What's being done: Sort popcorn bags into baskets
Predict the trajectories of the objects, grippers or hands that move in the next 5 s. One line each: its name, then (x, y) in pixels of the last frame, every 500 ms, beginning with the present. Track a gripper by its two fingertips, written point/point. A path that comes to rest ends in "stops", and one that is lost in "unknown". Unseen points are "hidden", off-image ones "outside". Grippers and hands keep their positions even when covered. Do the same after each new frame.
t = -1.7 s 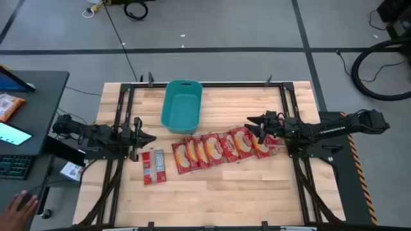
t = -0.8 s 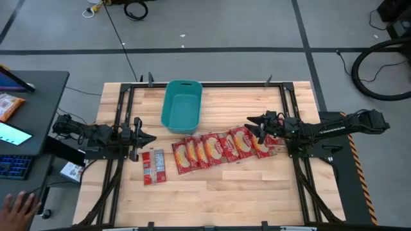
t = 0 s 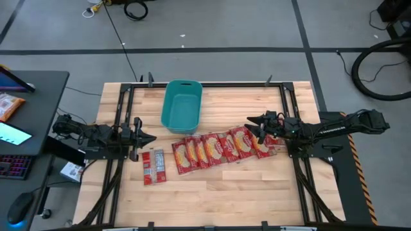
robot's left gripper: (156, 137)/(156, 138) (156, 137)/(156, 138) (156, 137)/(156, 138) (155, 135)/(155, 136) (154, 133)/(154, 134) (164, 139)/(164, 139) (172, 150)/(173, 156) (180, 152)/(180, 159) (190, 152)/(186, 159) (192, 148)/(188, 153) (189, 155)/(189, 155)
robot's right gripper: (244, 124)/(247, 117) (244, 124)/(247, 117) (244, 124)/(247, 117) (247, 115)/(251, 109) (247, 115)/(250, 109) (233, 116)/(235, 107) (224, 129)/(226, 119) (225, 133)/(226, 122) stops

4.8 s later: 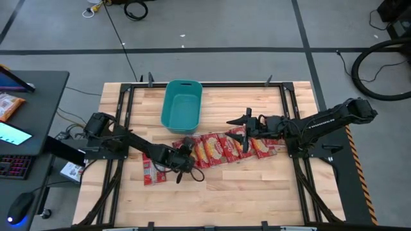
red popcorn bag: (195, 153) (195, 143) (196, 133) (188, 108) (175, 103) (178, 106) (185, 111) (187, 113) stops
robot's left gripper: (191, 152)/(190, 153) (186, 155)/(186, 156) (185, 143)/(185, 144) (180, 105)/(180, 106) (175, 104)/(176, 104) (175, 102)/(176, 102) (172, 102)/(178, 106) (194, 113)/(194, 119) (206, 135)/(203, 142) (207, 146)/(203, 151) (211, 146)/(207, 150)
robot's right gripper: (225, 133)/(226, 123) (225, 134)/(226, 123) (225, 134)/(226, 123) (225, 134)/(226, 123) (225, 134)/(226, 123) (225, 134)/(226, 123) (225, 134)/(226, 123) (225, 134)/(226, 123) (231, 130)/(234, 120) stops

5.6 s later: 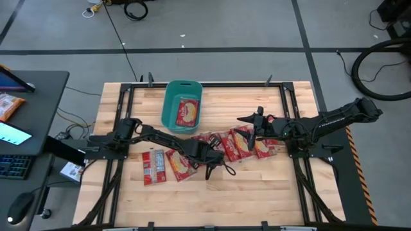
red popcorn bag: (216, 148) (215, 132) (197, 102) (183, 103) (176, 114) (179, 114) (181, 114) stops
robot's left gripper: (209, 149)/(209, 149) (209, 129)/(209, 129) (185, 103)/(186, 104) (178, 104)/(178, 104) (173, 112)/(174, 113) (178, 108)/(181, 110) (189, 121)/(190, 125) (202, 139)/(199, 145) (206, 153)/(203, 159) (185, 167)/(182, 173) (176, 164)/(170, 171)

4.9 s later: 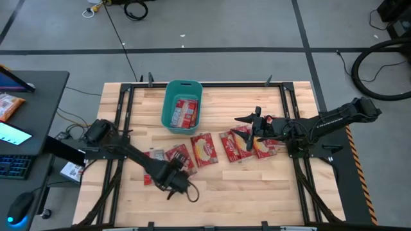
red popcorn bag: (181, 162) (181, 162) (181, 162) (184, 160) (192, 152) (196, 130) (188, 108) (183, 111) stops
robot's left gripper: (179, 165)/(174, 171) (176, 161)/(170, 167) (176, 163)/(173, 167) (178, 168)/(178, 168) (188, 160)/(187, 160) (187, 137)/(187, 137) (179, 109)/(179, 109) (174, 108)/(174, 109) (173, 108)/(177, 111) (188, 111)/(191, 117) (198, 133)/(198, 141)

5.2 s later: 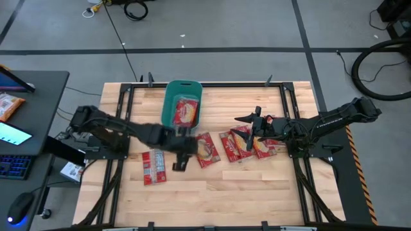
red popcorn bag: (205, 150) (205, 150) (205, 150) (205, 150) (206, 150) (209, 151) (211, 151) (206, 113) (184, 102) (183, 112) (184, 113)
robot's left gripper: (193, 147)/(192, 155) (190, 166)/(186, 173) (197, 163)/(194, 171) (198, 162)/(193, 169) (199, 153)/(194, 159) (199, 151)/(195, 154) (202, 154)/(202, 154) (201, 116)/(201, 116) (177, 99)/(177, 99) (188, 112)/(190, 114) (190, 147)/(189, 152)

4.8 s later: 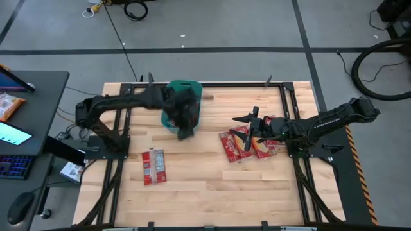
red popcorn bag with white label: (154, 167) (154, 167) (154, 166) (154, 166) (153, 166) (161, 166) (179, 141) (180, 118) (182, 110) (177, 108) (176, 108)
robot's left gripper: (193, 132)/(194, 135) (178, 161)/(176, 166) (155, 166)/(149, 173) (149, 162)/(143, 167) (150, 163)/(145, 166) (153, 167)/(153, 167) (175, 144)/(175, 144) (172, 117)/(172, 117) (173, 102)/(172, 103) (179, 107)/(177, 114) (171, 110)/(171, 114)
robot's right gripper: (229, 129)/(232, 119) (229, 129)/(232, 119) (229, 129)/(232, 119) (229, 129)/(232, 119) (229, 130)/(231, 119) (229, 130)/(231, 119) (229, 130)/(231, 119) (229, 130)/(231, 119) (229, 130)/(231, 119) (229, 129)/(233, 119) (218, 137)/(221, 126)

